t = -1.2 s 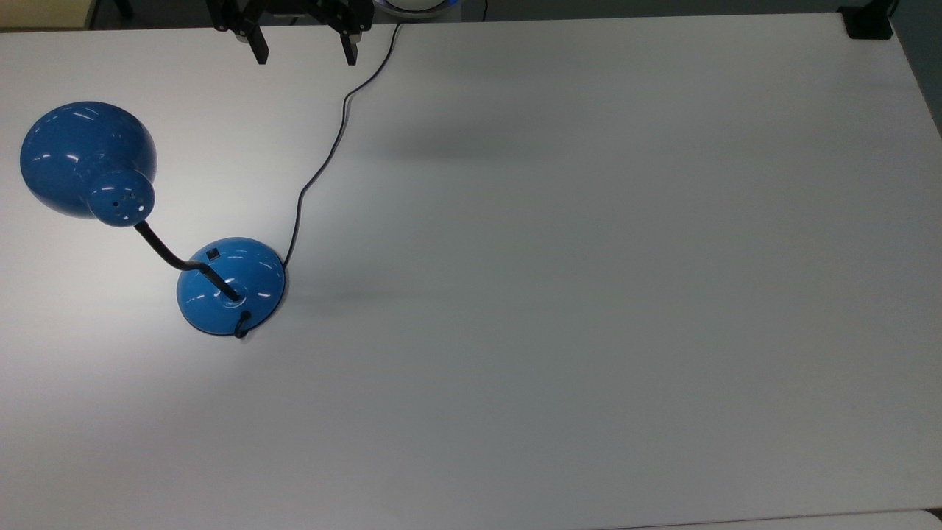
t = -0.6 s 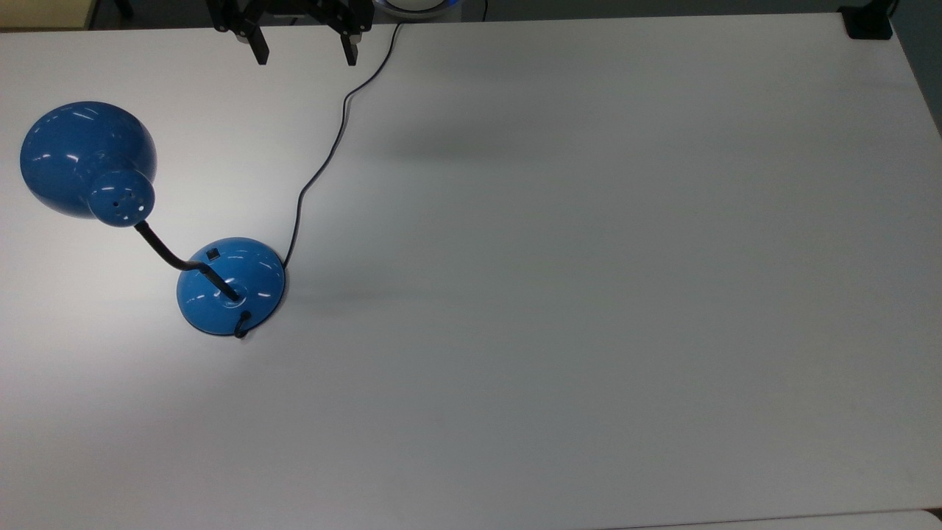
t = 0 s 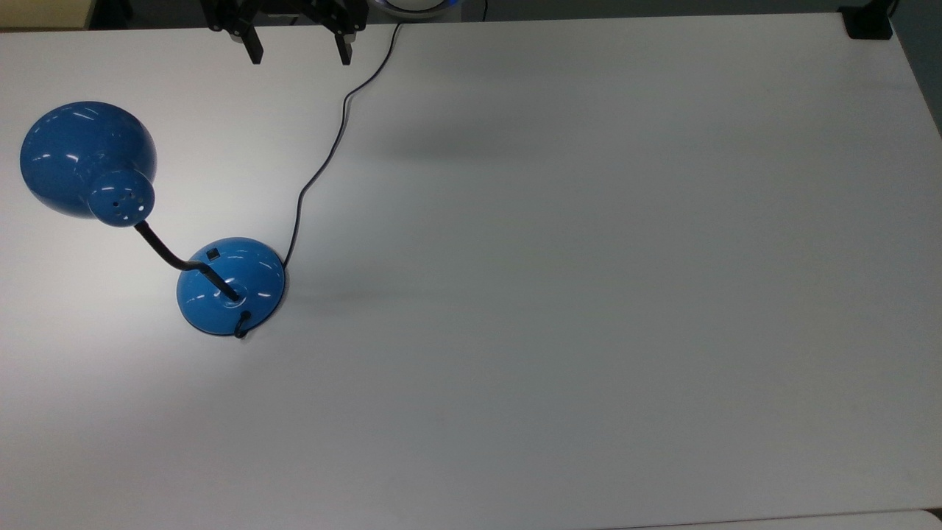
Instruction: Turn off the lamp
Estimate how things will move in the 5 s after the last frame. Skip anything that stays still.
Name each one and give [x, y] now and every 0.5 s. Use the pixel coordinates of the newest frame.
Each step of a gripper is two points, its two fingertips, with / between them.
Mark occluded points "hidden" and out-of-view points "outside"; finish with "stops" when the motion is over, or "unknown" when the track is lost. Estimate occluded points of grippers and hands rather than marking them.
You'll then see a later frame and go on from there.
gripper: [261, 59]/[343, 60] [203, 48]/[283, 28] [192, 104]/[249, 92] [209, 168]/[210, 168] [204, 219]/[205, 219] [200, 242]/[200, 242] [205, 247]/[205, 247] [208, 249]/[208, 249] [208, 247]/[208, 247] [203, 172]/[219, 170] [182, 109]/[246, 97]

